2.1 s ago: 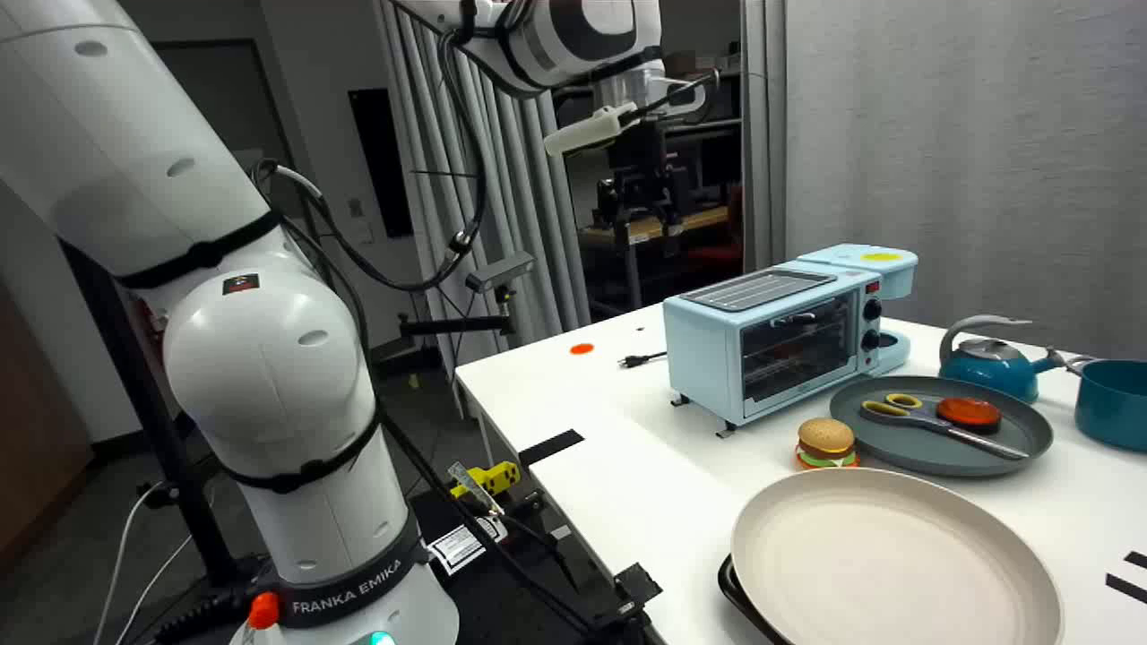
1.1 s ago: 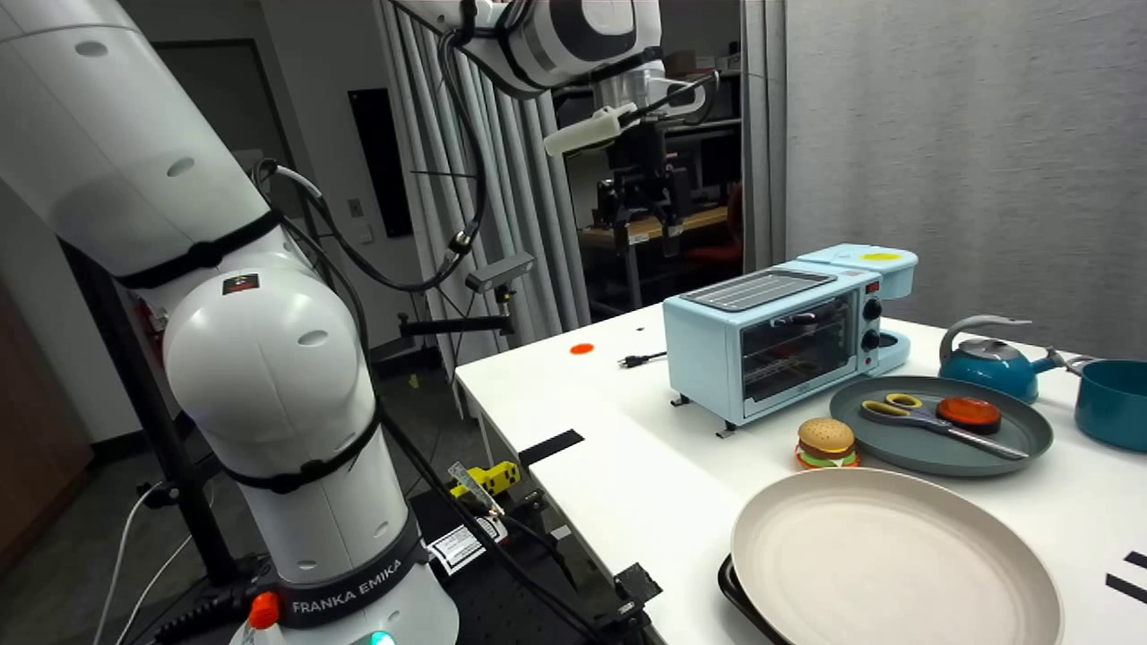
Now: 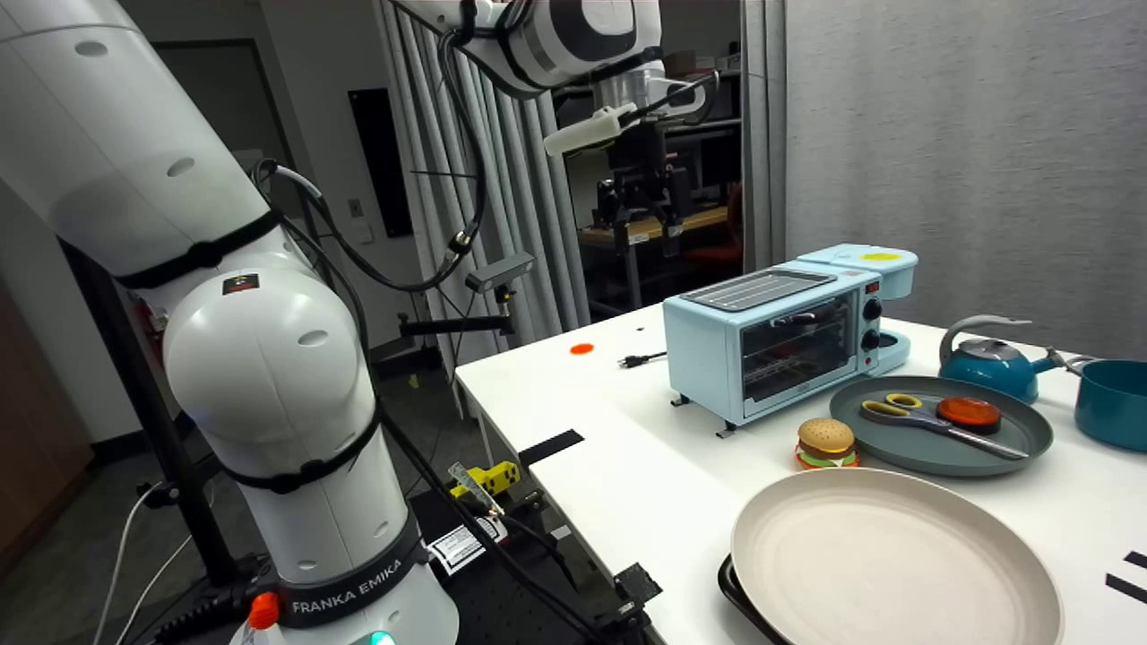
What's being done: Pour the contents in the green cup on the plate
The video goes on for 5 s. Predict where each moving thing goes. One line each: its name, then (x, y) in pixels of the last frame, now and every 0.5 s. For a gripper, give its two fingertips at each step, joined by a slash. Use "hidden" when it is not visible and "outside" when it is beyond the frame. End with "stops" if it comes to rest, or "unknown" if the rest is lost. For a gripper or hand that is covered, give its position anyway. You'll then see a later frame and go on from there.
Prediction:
gripper: (672, 253)/(627, 253) (672, 253)/(627, 253) (673, 253)/(628, 253) (707, 255)/(660, 252) (802, 269)/(747, 260) (911, 311)/(843, 291) (1067, 360)/(970, 328) outside/(1116, 356) outside/(1142, 353) outside/(1139, 357) outside

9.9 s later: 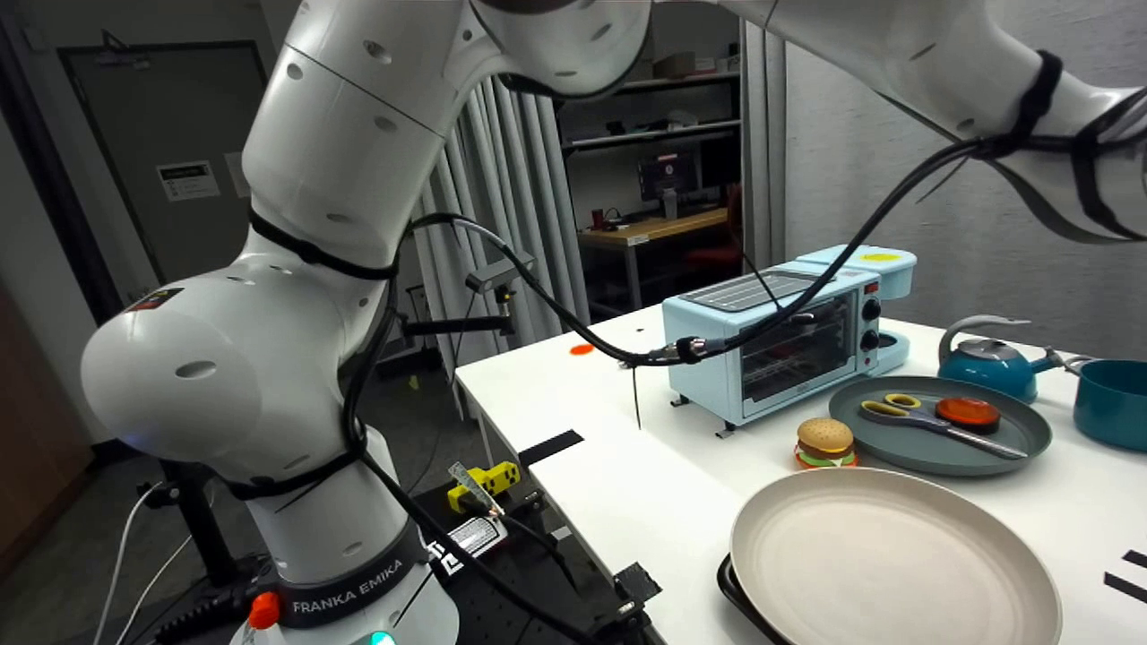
green cup: hidden hidden (995, 403) (926, 414) (837, 443) (815, 479) (829, 490) (818, 464) (800, 446) (797, 431) (807, 423)
gripper: outside outside (1119, 407)/(1031, 378) (948, 416)/(881, 389) (863, 452)/(804, 418) (840, 489)/(785, 447) (874, 521)/(823, 470) (852, 483)/(814, 433) (821, 473)/(800, 419) (812, 461)/(803, 405) (821, 455)/(823, 398)

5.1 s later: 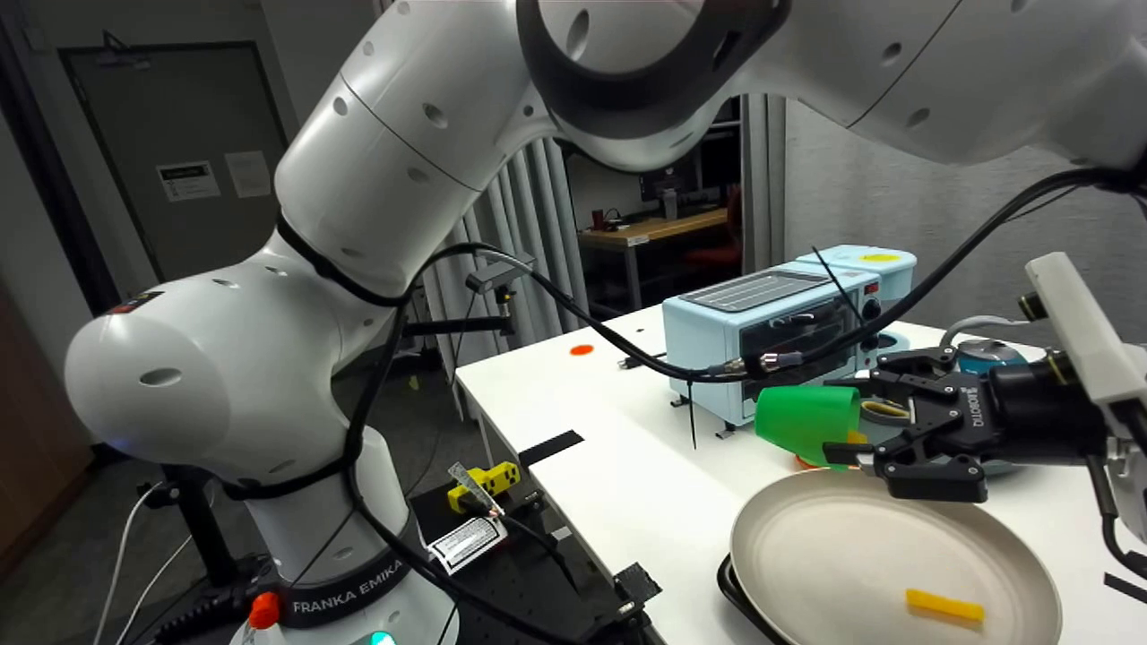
green cup: (810, 423) (810, 412) (810, 407) (820, 391) (838, 380) (878, 371) (975, 365) (1075, 405) hidden hidden hidden
yellow toy fry: (944, 606) (923, 601) (916, 641) stops
yellow toy fry: (846, 437) (971, 573) stops
gripper: (822, 456)/(823, 399) (818, 444)/(824, 390) (816, 438)/(824, 385) (819, 413)/(836, 361) (830, 417)/(847, 366) (875, 399)/(886, 343) (999, 389)/(982, 329) outside/(1099, 389) outside outside outside

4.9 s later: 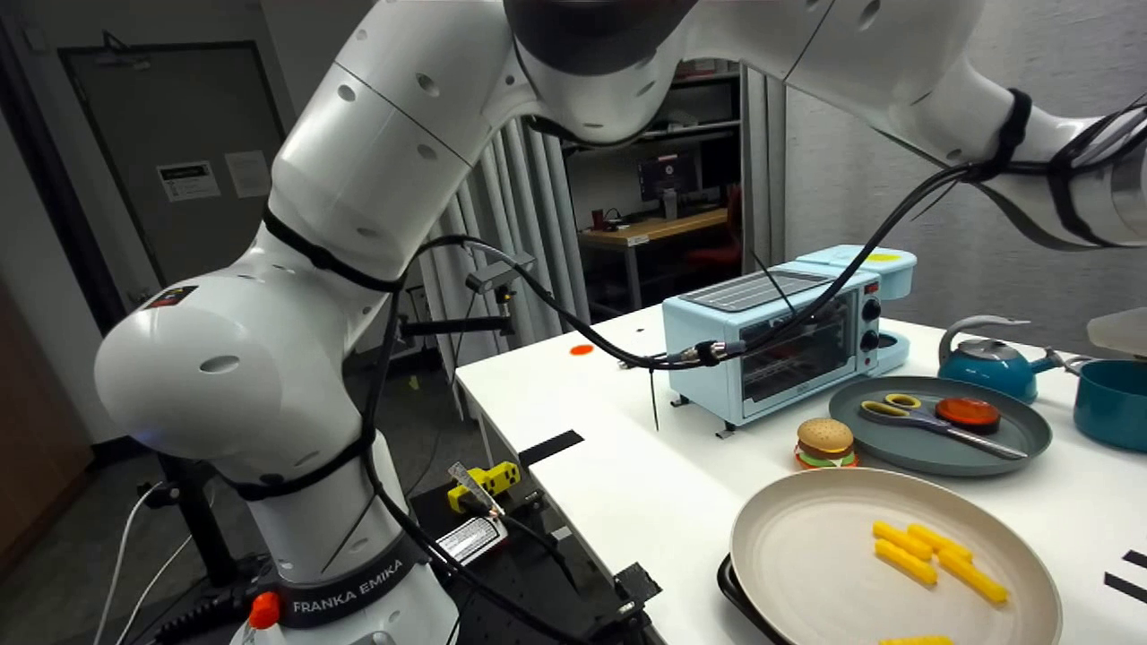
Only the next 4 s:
gripper: outside outside outside outside outside outside outside/(1050, 349) (1071, 358)/(965, 323) (1049, 351)/(945, 318)

